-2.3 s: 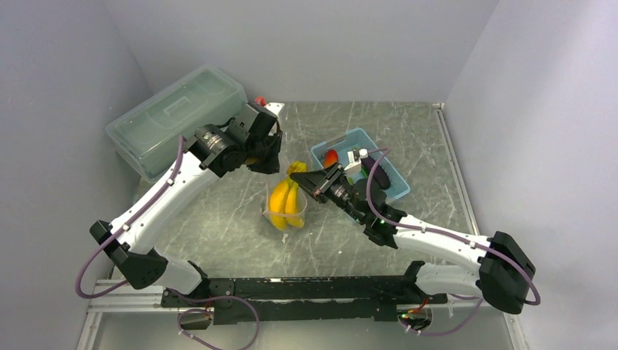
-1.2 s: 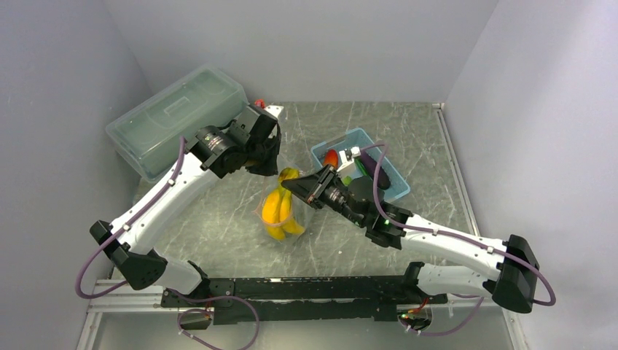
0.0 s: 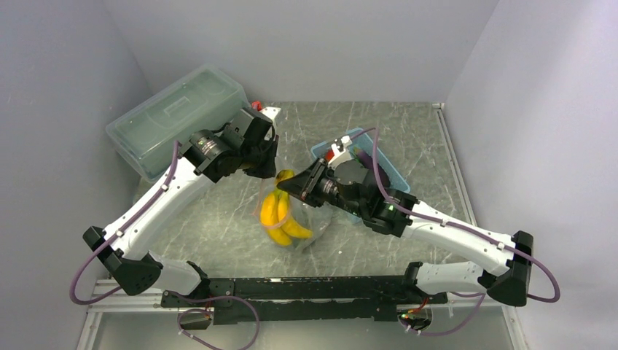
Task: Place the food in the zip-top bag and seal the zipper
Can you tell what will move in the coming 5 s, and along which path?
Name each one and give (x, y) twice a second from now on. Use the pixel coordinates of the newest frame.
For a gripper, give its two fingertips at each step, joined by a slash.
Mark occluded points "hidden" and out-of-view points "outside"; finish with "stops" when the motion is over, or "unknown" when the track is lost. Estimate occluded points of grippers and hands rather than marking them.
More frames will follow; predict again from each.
yellow banana bunch: (281, 214) (282, 207) (283, 204) stops
clear zip-top bag: (292, 213) (285, 206) (286, 203) (286, 202) (284, 195) (281, 200) stops
robot's left gripper: (275, 171)/(275, 171) (275, 168)/(275, 168) (275, 168)/(275, 168) (274, 168)/(274, 168) (271, 167)/(271, 167) (260, 166)/(260, 166) (273, 188)/(273, 188) (275, 179)/(275, 179) stops
robot's right gripper: (279, 184)/(282, 186) (275, 195)/(300, 187) (285, 188)/(310, 175) (285, 187)/(304, 178) (301, 179)/(301, 179) (302, 174)/(303, 174) (310, 197)/(310, 197) (309, 186)/(311, 185) (301, 185)/(315, 180) (283, 191)/(293, 186) (282, 187)/(295, 182)

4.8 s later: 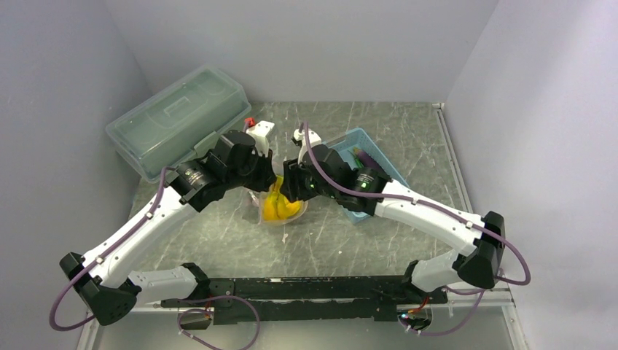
robot's right gripper: (281, 189)/(294, 184) (278, 182)/(291, 178) (275, 185)/(281, 183) (283, 187)/(284, 187) (293, 178)/(294, 178) (292, 187)/(293, 187) (284, 194)/(285, 194) (278, 190)/(279, 190) (284, 188)/(295, 187) (297, 175)/(311, 172) (292, 182)/(307, 178)

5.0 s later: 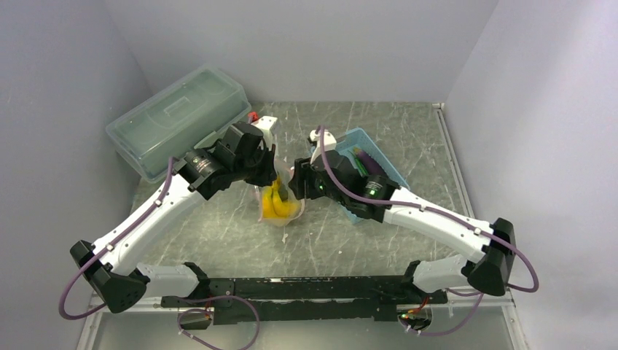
dark green avocado: (282, 191) (281, 192) (281, 191) (282, 182) (282, 178) (275, 179) (276, 184) stops
robot's left gripper: (276, 176)/(276, 176) (276, 176)/(276, 176) (273, 177)/(273, 177) (270, 175)/(270, 175) (266, 171)/(266, 171) (259, 170)/(259, 170) (263, 172)/(263, 172) stops
robot's right gripper: (290, 183)/(306, 179) (293, 176)/(297, 175) (286, 174)/(296, 170) (294, 166)/(294, 165) (296, 151)/(297, 151) (288, 150)/(289, 150) (292, 160)/(300, 156) (331, 140)/(347, 138) (352, 146)/(372, 145) (349, 157)/(370, 154) (352, 155)/(370, 152)

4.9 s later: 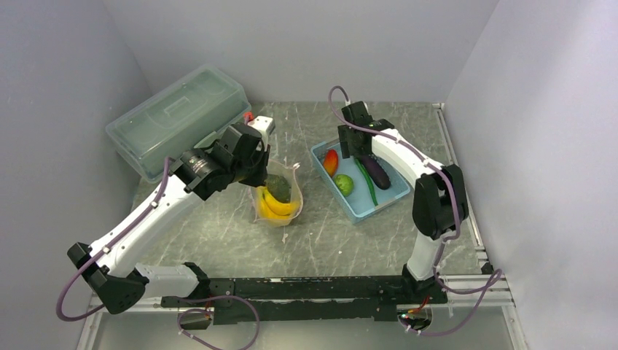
purple eggplant: (374, 169) (374, 169) (374, 169) (372, 171) (369, 173) (369, 176) (369, 183) (369, 178) (361, 155) (338, 155) (313, 158)
robot's right gripper: (350, 155)/(370, 152) (357, 161)/(372, 157) (362, 162)/(375, 158) (361, 163)/(374, 159) (362, 165)/(372, 163) (363, 161)/(374, 159) (363, 176)/(374, 175) (364, 166)/(375, 166) (357, 139)/(368, 140) (334, 130)/(342, 126) (306, 148)/(310, 136)

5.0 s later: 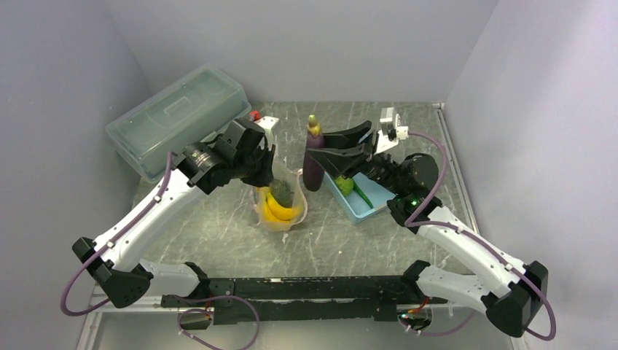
yellow banana bunch: (278, 210) (282, 214) (284, 220) (286, 223) (285, 224) (279, 217) (274, 212) (272, 210) (266, 204) (250, 195) (250, 198)
clear zip-top bag: (281, 198) (285, 202) (288, 206) (290, 208) (290, 210) (283, 206) (277, 201) (275, 199) (267, 193) (253, 186) (256, 190)
purple eggplant: (314, 158) (301, 171) (290, 184) (290, 206) (290, 215) (284, 207) (280, 201) (277, 198) (269, 192) (256, 184) (263, 190)
dark green avocado: (281, 193) (285, 200) (289, 207) (290, 209) (291, 209) (283, 199) (277, 193) (274, 190) (267, 184) (254, 178) (258, 184)
robot's left gripper: (273, 179)/(273, 179) (275, 182)/(275, 182) (279, 185)/(279, 185) (282, 187)/(282, 187) (284, 188)/(284, 188) (276, 181)/(276, 181) (267, 173)/(267, 173) (264, 172)/(264, 172) (255, 166)/(255, 166) (239, 156)/(239, 156) (257, 171)/(257, 171)
robot's right gripper: (307, 147)/(312, 135) (285, 173)/(286, 157) (279, 184)/(280, 168) (278, 190)/(279, 169) (285, 201)/(287, 165) (291, 182)/(303, 148) (317, 146)/(343, 133) (337, 155)/(362, 158) (339, 168)/(364, 177) (337, 174)/(361, 184) (337, 175)/(360, 185)

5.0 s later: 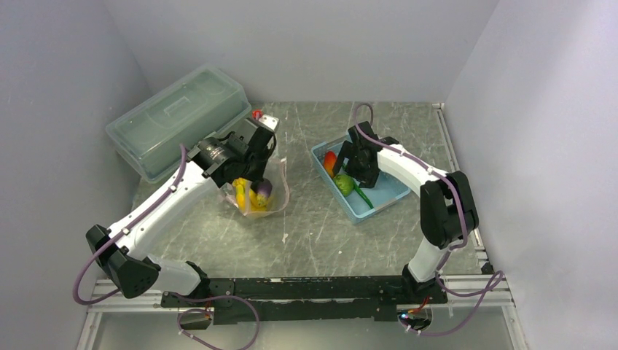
yellow banana bunch: (250, 198) (252, 200) (252, 200) (252, 200) (252, 200) (253, 200) (256, 198) (259, 198) stops
purple eggplant: (264, 190) (268, 192) (269, 194) (269, 194) (269, 194) (271, 194) (272, 194) (275, 193) (277, 190) stops
light green round fruit: (343, 185) (344, 186) (345, 184) (339, 172) (314, 163) (295, 172) (282, 186) (281, 186) (281, 181) (279, 176) (275, 178)
robot's left gripper: (257, 172)/(257, 172) (265, 175)/(265, 175) (266, 176)/(266, 176) stops
robot's right gripper: (337, 175)/(360, 185) (336, 179)/(355, 188) (338, 177)/(356, 186) (339, 162)/(357, 171) (308, 155)/(326, 157) (289, 169)/(305, 167) (275, 181)/(291, 178) (274, 180)/(292, 179) (273, 172)/(292, 176) (271, 163)/(289, 170) (268, 160)/(290, 169)

